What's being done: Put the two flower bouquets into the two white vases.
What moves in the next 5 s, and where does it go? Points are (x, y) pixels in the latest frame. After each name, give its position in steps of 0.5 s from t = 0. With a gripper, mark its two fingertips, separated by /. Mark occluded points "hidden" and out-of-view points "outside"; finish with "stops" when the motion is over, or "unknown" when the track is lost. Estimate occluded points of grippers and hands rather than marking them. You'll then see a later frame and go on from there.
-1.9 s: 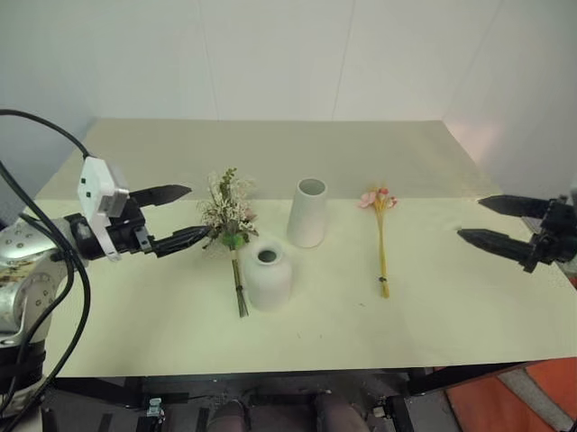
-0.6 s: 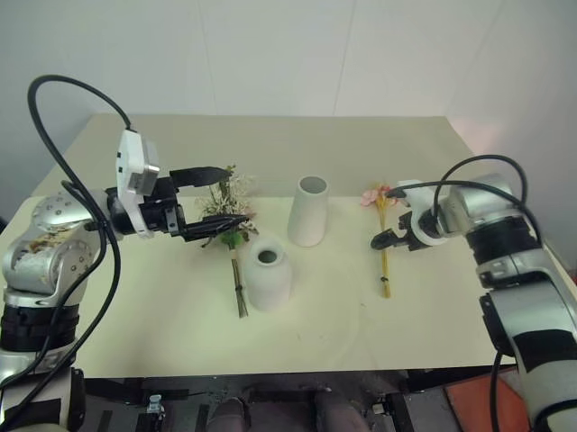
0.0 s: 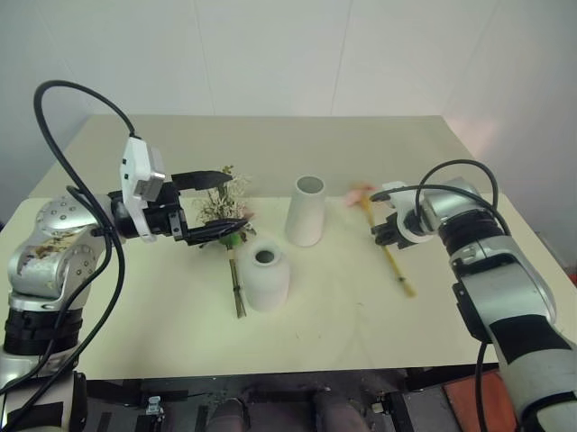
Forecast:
wheat and pink flower bouquet: (374, 225) (385, 182) (360, 56) (341, 83) (322, 110) (308, 133) (319, 132) (325, 132) (325, 132) (327, 133) (332, 134)
rose and white flower bouquet: (231, 230) (231, 230) (231, 230) (231, 230) (231, 230) (231, 230) (231, 230) (232, 230) (234, 226) (212, 151) (222, 76)
left gripper: (234, 177)/(249, 220) (227, 178)/(245, 220) (219, 176)/(238, 211) (218, 179)/(237, 213) (217, 181)/(235, 214) (215, 185)/(234, 217) (222, 214)/(239, 238) (231, 232)/(245, 253) (231, 242)/(238, 253) (210, 189)/(214, 193) (236, 121)/(243, 123)
right gripper: (373, 231)/(377, 241) (387, 200)/(386, 206) (353, 90)/(348, 92) (345, 113)/(329, 120) (337, 137)/(310, 148) (335, 162)/(304, 181) (361, 175)/(342, 209) (369, 183)/(356, 225) (368, 194)/(358, 238) (374, 207)/(370, 252) (380, 217)/(382, 264)

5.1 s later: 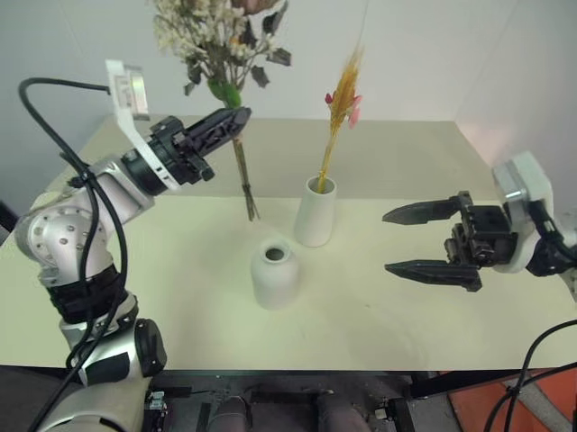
rose and white flower bouquet: (226, 63) (276, 88) (282, 96) (281, 97) (280, 96) (285, 117) (291, 137) (299, 143) (302, 144) (300, 144) (316, 157)
left gripper: (244, 108)/(252, 111) (288, 145)/(296, 149) (291, 152)/(299, 157) (290, 154)/(298, 158) (289, 152)/(297, 157) (290, 171)/(297, 175) (288, 191)/(298, 201) (280, 205)/(297, 226) (287, 201)/(305, 224) (307, 197)/(319, 221) (298, 186)/(312, 214)
right gripper: (381, 219)/(384, 266) (376, 220)/(376, 269) (376, 218)/(374, 265) (374, 218)/(373, 265) (374, 216)/(372, 263) (373, 217)/(371, 264) (373, 216)/(370, 263) (373, 217)/(370, 264) stops

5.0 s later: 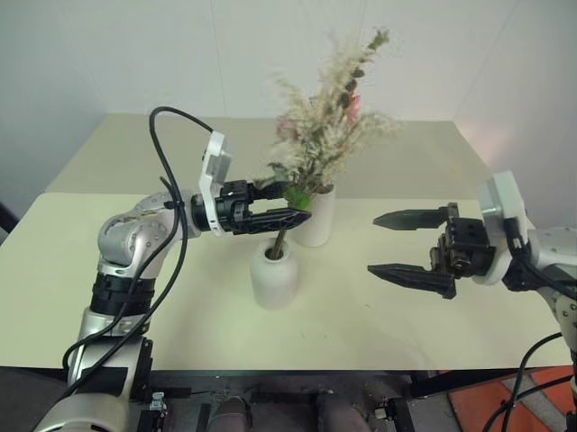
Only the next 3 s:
rose and white flower bouquet: (316, 157) (322, 157) (325, 159) (325, 169) (311, 185) stops
left gripper: (298, 186)/(312, 214) (291, 203)/(301, 231) (315, 207)/(321, 234) (300, 189)/(307, 214) (254, 197)/(267, 223) (212, 211)/(224, 242) (197, 219)/(212, 257)
right gripper: (372, 221)/(367, 267) (369, 221)/(364, 266) (369, 221)/(362, 266) (366, 222)/(358, 263) (361, 221)/(351, 257) (391, 219)/(379, 256) (417, 216)/(405, 254)

